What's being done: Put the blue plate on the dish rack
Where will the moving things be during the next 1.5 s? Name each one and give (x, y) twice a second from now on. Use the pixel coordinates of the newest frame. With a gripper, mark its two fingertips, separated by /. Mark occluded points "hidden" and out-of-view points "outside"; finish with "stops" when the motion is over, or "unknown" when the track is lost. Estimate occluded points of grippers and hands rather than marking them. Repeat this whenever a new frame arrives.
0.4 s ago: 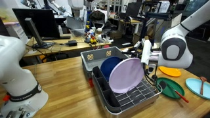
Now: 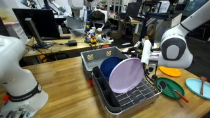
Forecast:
lavender plate: (127, 75) (127, 75) (137, 77) (143, 95)
robot gripper: (122, 55)/(123, 60) (124, 49)/(126, 63) (131, 48)/(133, 63) (137, 45)/(139, 57)

